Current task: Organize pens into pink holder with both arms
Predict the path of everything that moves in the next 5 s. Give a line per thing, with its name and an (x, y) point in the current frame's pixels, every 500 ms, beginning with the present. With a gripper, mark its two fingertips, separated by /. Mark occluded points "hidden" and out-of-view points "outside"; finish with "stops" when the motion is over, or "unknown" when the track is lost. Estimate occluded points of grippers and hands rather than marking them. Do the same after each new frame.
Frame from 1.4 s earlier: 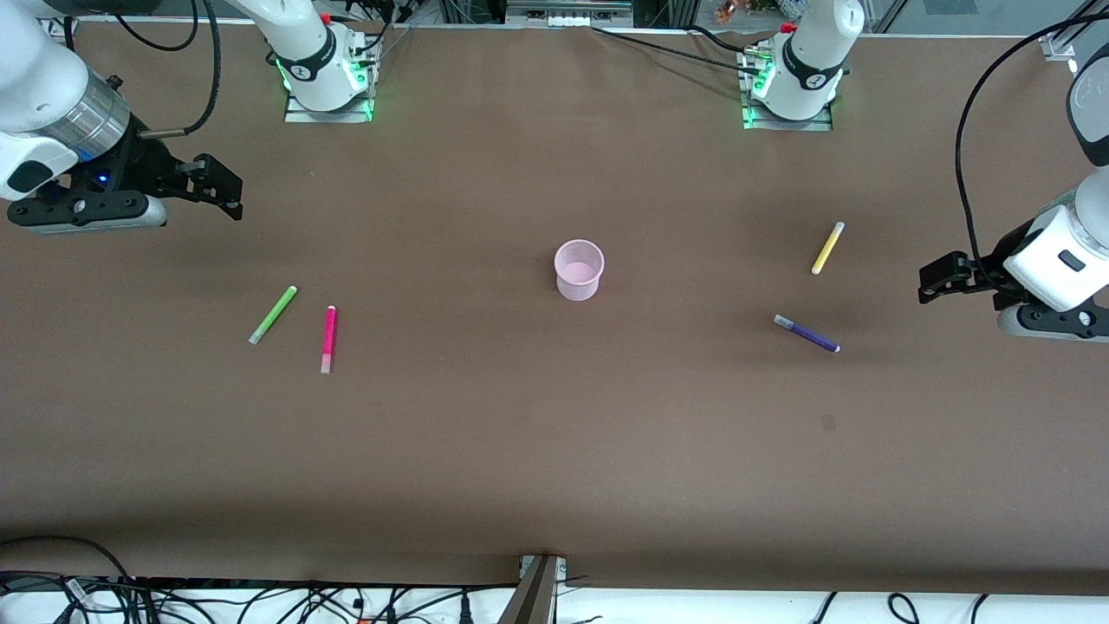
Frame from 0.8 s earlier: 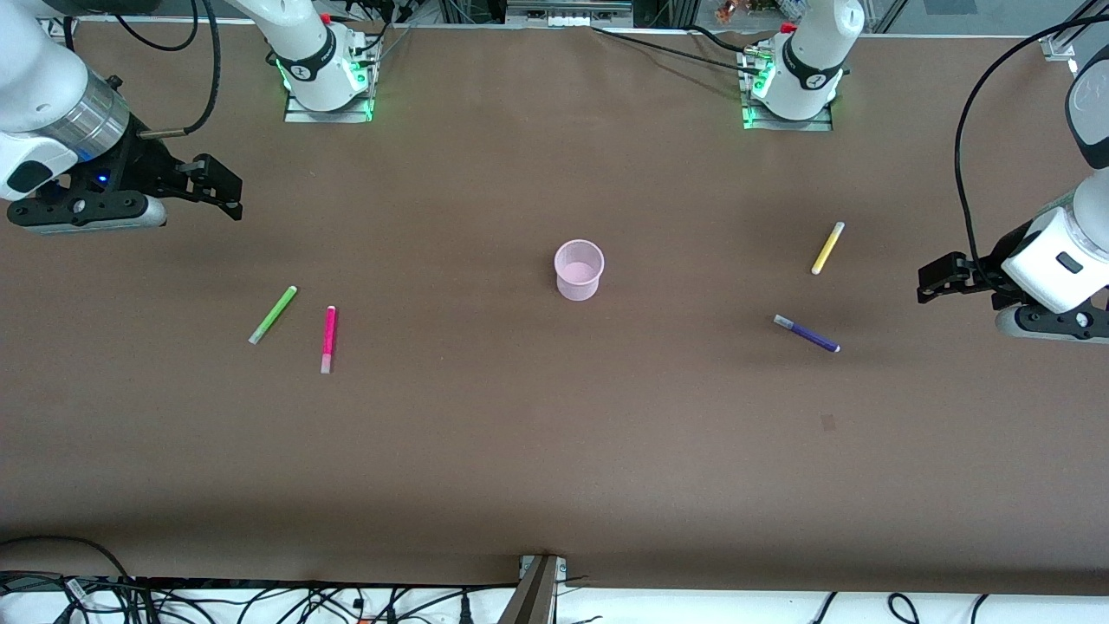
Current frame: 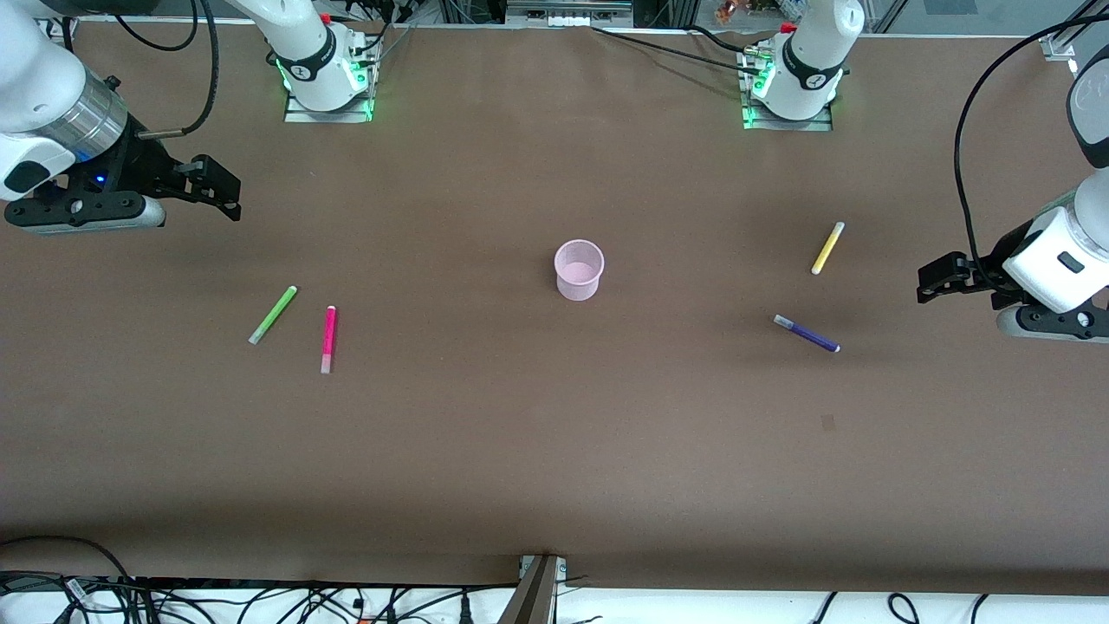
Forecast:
purple pen: (807, 333) (807, 333) (807, 333) (807, 333) (807, 333) (807, 333) (807, 333) (807, 333) (800, 333) (791, 334) (782, 334)
robot's left gripper: (921, 296)/(990, 302) (915, 298)/(983, 303) (907, 298)/(971, 303) (905, 299)/(969, 305) (896, 313)/(955, 306) (860, 349)/(902, 321) (835, 364)/(858, 326) (821, 362)/(840, 328) (815, 363)/(831, 334) (818, 355)/(822, 348) (801, 356)/(805, 349)

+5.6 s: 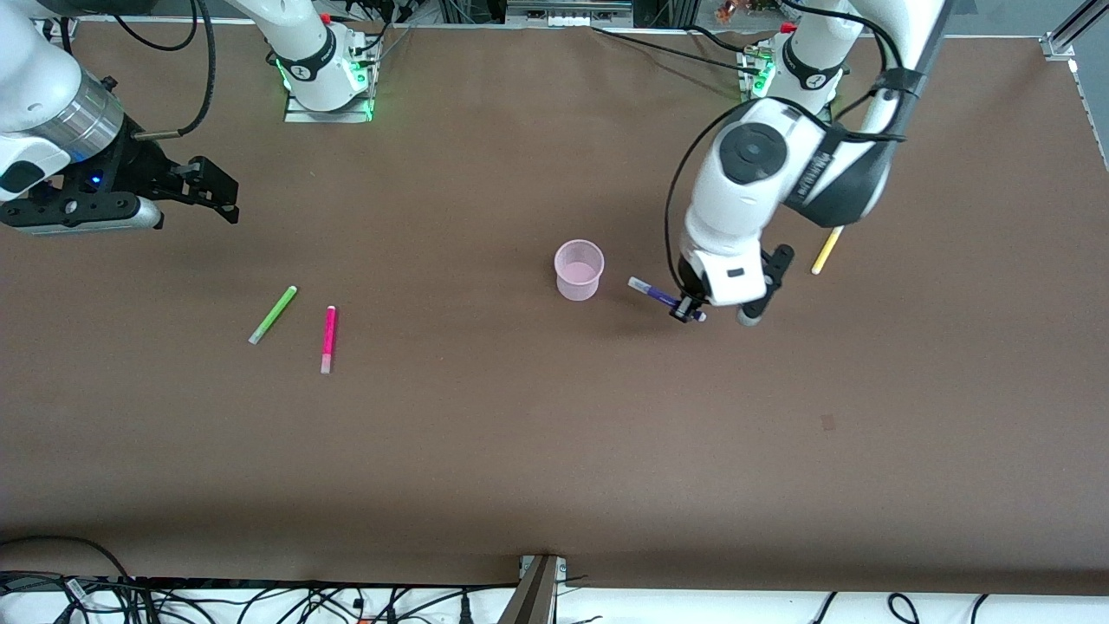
purple pen: (665, 298) (637, 286) (609, 273) (603, 274) (596, 267) (596, 268) (587, 270) stops
pink pen: (327, 340) (327, 340) (327, 340) (327, 340) (327, 340) (327, 340) (327, 340) (329, 340) (343, 336) (412, 303) (504, 265)
robot's left gripper: (682, 316)/(687, 308) (637, 305)/(642, 298) (623, 292)/(629, 285) (618, 292)/(624, 285) (609, 282)/(615, 275) (610, 282)/(616, 275) (600, 286)/(614, 272) (597, 307)/(630, 271) (679, 341)/(720, 299) (801, 356)/(856, 325) (872, 337)/(937, 323)
robot's right gripper: (164, 224)/(233, 219) (205, 264)/(266, 257) (234, 283)/(290, 277) (274, 296)/(321, 293) (300, 306)/(339, 305) (316, 311)/(340, 311) (320, 316)/(337, 316) (323, 321)/(337, 321) (343, 317)/(350, 317) (414, 278)/(421, 281) (530, 232)/(535, 238)

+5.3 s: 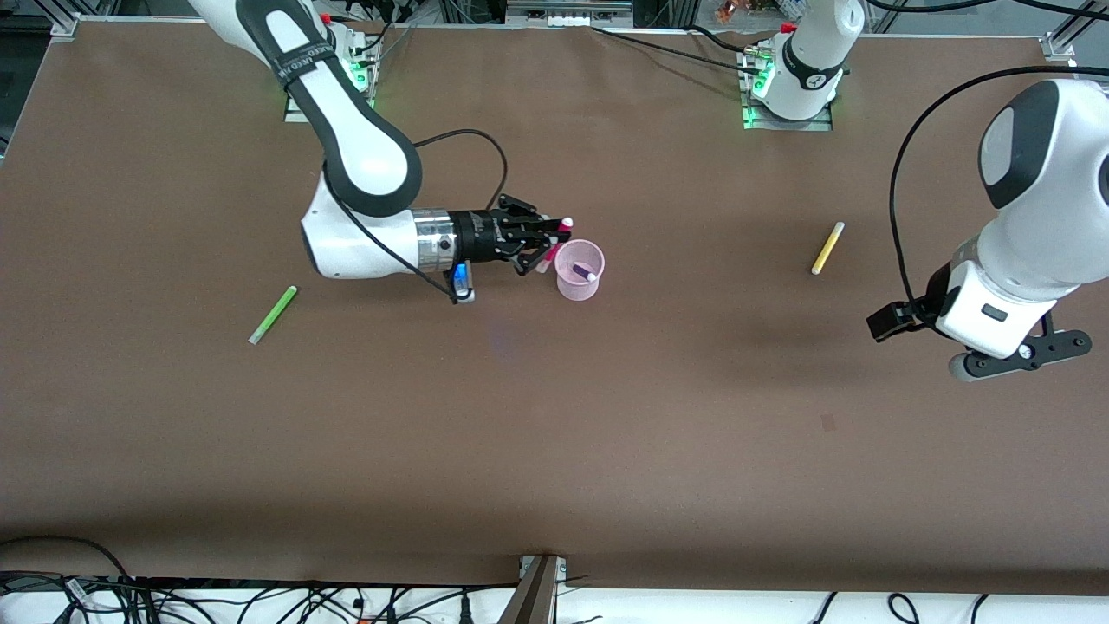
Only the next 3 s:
pink pen: (554, 244) (587, 239) (591, 239) (587, 244) (585, 249) (583, 255) (582, 258)
robot's left gripper: (877, 335)/(941, 320) (896, 317)/(962, 308) (926, 295)/(993, 291) (926, 301)/(993, 297) (926, 306)/(994, 303) (940, 303)/(1010, 300) (922, 308)/(989, 305)
robot's right gripper: (564, 226)/(567, 234) (604, 218)/(607, 227) (606, 219)/(609, 227) (603, 224)/(606, 232) (595, 235)/(598, 243) (589, 227)/(608, 252) (480, 259)/(519, 277)

